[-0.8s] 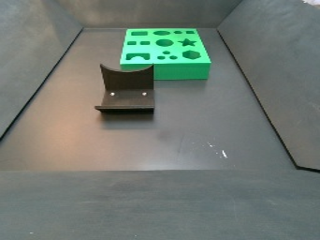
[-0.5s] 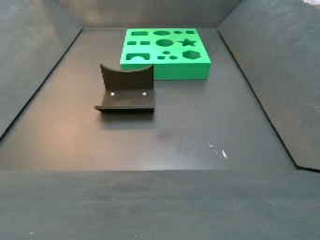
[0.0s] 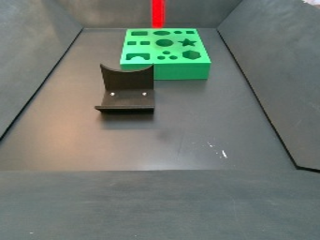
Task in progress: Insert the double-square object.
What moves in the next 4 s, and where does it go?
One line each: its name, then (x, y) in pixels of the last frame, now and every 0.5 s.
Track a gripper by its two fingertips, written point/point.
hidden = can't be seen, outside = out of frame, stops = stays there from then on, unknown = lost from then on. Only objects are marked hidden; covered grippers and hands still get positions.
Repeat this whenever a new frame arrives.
red double-square object: (158, 6) (148, 19) (144, 22) (142, 23) (140, 24) (137, 24) (137, 27) (138, 31) (139, 34)
robot gripper: outside (156, 19)/(147, 17) (154, 20)/(146, 17) (152, 22)/(146, 19) (148, 24)/(146, 21) (144, 25)/(144, 21) (144, 28)/(144, 24) (146, 33)/(145, 29) (147, 36)/(146, 32)

